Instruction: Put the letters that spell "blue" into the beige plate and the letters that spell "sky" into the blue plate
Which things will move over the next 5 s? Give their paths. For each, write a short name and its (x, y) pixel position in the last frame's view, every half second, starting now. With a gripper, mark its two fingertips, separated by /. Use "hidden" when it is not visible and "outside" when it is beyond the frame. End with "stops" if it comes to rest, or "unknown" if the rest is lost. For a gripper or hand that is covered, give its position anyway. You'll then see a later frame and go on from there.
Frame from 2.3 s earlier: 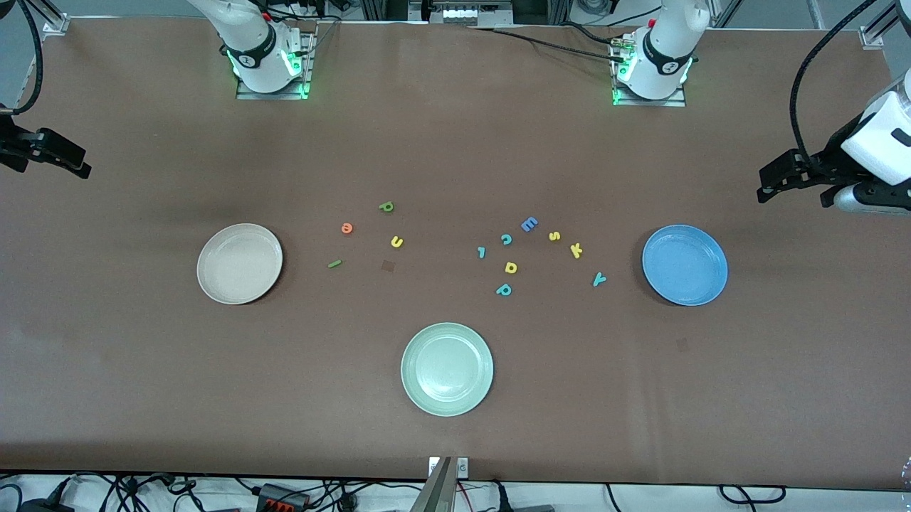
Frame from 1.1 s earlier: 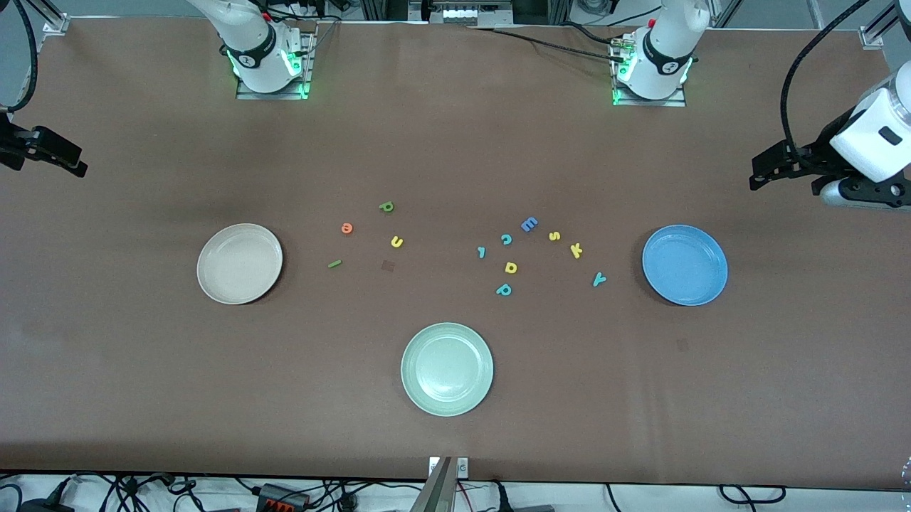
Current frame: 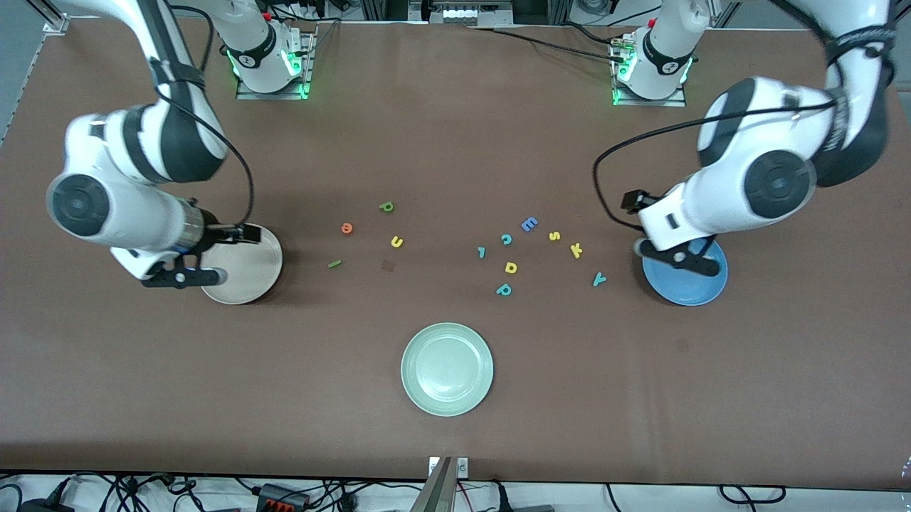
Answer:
teal letter y: (599, 279) hidden hidden hidden hidden hidden hidden hidden hidden hidden (663, 266)
robot's left gripper: (631, 209)/(677, 224) (611, 238)/(647, 263) (599, 254)/(632, 277) (591, 263)/(622, 285) (592, 270)/(612, 284) (597, 278)/(607, 286) (616, 276)/(624, 282) (677, 258)/(688, 263) (649, 251)/(678, 261) (587, 245)/(626, 245) (569, 251)/(604, 244)
robot's right gripper: (213, 240)/(256, 240) (271, 248)/(308, 263) (304, 259)/(334, 282) (328, 264)/(348, 286) (329, 260)/(348, 283) (328, 256)/(347, 278) (335, 257)/(348, 272) (338, 260)/(345, 269) (336, 265)/(338, 268) (276, 260)/(279, 262) (242, 253)/(247, 256)

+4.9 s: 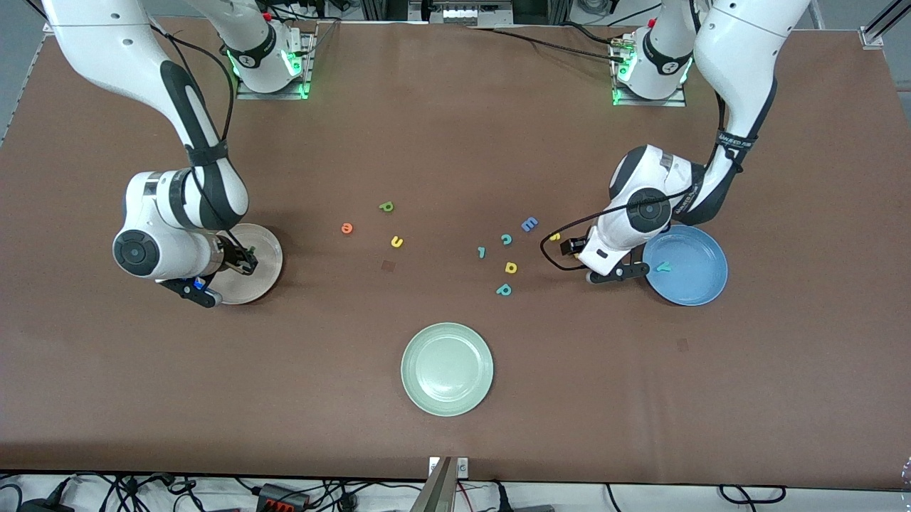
robot's left gripper: (570, 251)/(605, 245) (571, 253)/(592, 249) (569, 252)/(587, 248) (571, 251)/(580, 249) (600, 248)/(609, 246) (672, 255)/(681, 255) (669, 252)/(689, 252) (613, 239)/(650, 248) (571, 221)/(603, 243) (561, 225)/(578, 257) (556, 230)/(564, 255)
robot's right gripper: (245, 253)/(249, 255) (239, 253)/(264, 263) (284, 242)/(320, 249) (318, 232)/(352, 239) (330, 223)/(364, 229) (333, 225)/(361, 230) (337, 226)/(358, 230) (342, 229)/(352, 230) (283, 252)/(293, 254) (232, 254)/(242, 256) (222, 255)/(234, 256)

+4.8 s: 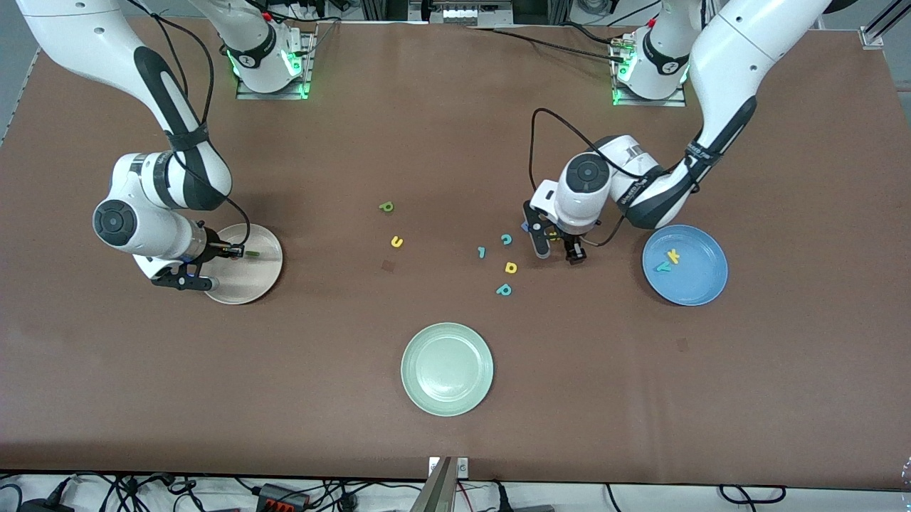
yellow letter s: (554, 236) hidden hidden hidden hidden hidden hidden hidden (688, 259) stops
robot's left gripper: (560, 231)/(570, 257) (553, 229)/(559, 252) (551, 229)/(555, 247) (553, 235)/(555, 243) (593, 237)/(596, 245) (666, 253)/(673, 261) (699, 258)/(706, 264) (695, 253)/(711, 264) (698, 255)/(736, 278) (729, 242)/(773, 262) (717, 234)/(771, 243)
robot's right gripper: (229, 254)/(239, 255) (213, 258)/(240, 261) (278, 250)/(315, 248) (337, 223)/(374, 223) (363, 211)/(398, 214) (371, 209)/(403, 212) (379, 210)/(396, 212) (380, 211)/(394, 212) (345, 233)/(359, 236) (254, 259)/(269, 262) (219, 257)/(242, 261)

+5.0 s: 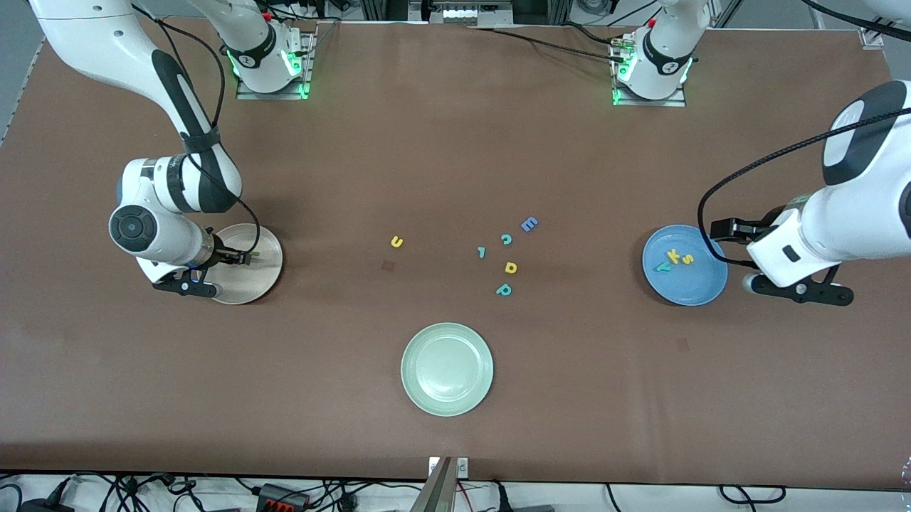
robot's left gripper: (719, 235)/(773, 243) (755, 234)/(812, 231) (762, 211)/(819, 211) (762, 200)/(819, 202) (764, 193)/(822, 197) (756, 189)/(814, 193) stops
robot's right gripper: (218, 257)/(243, 261) (248, 272)/(288, 273) (317, 272)/(356, 270) (352, 256)/(386, 268) (379, 240)/(409, 258) (383, 239)/(411, 259) (394, 233)/(419, 253) (391, 234)/(415, 254) (388, 233)/(412, 252) (396, 239)/(406, 248) (396, 242)/(403, 248)

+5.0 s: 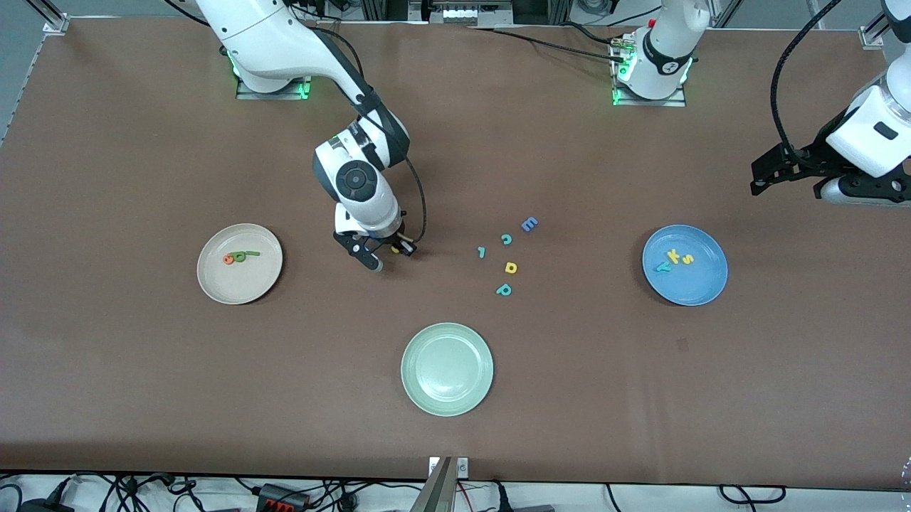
yellow letter u: (394, 246) hidden hidden hidden (262, 263) stops
robot's right gripper: (395, 244)/(402, 250) (338, 263)/(345, 269) (264, 260)/(273, 264) (249, 255)/(263, 261) (207, 254)/(244, 269) (133, 258)/(176, 271) (53, 253)/(106, 261) (1, 225)/(63, 234) (11, 206)/(71, 214) (35, 170)/(92, 177) (42, 169)/(98, 176)

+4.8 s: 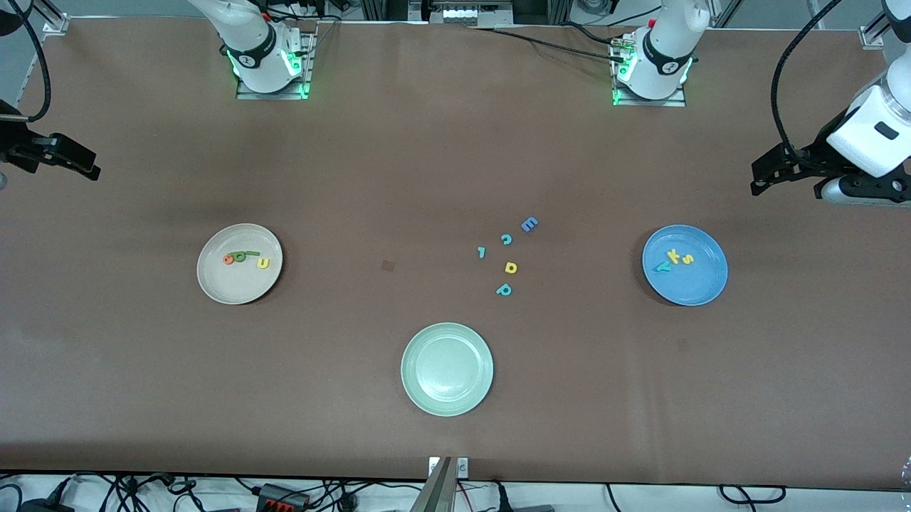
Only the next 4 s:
robot's right gripper: (39, 169)/(95, 176) (46, 163)/(102, 169) (47, 167)/(103, 172) (46, 167)/(103, 172) (46, 165)/(102, 170) (44, 166)/(101, 171) (53, 162)/(109, 166) (84, 170)/(139, 170) (85, 171)/(139, 172)

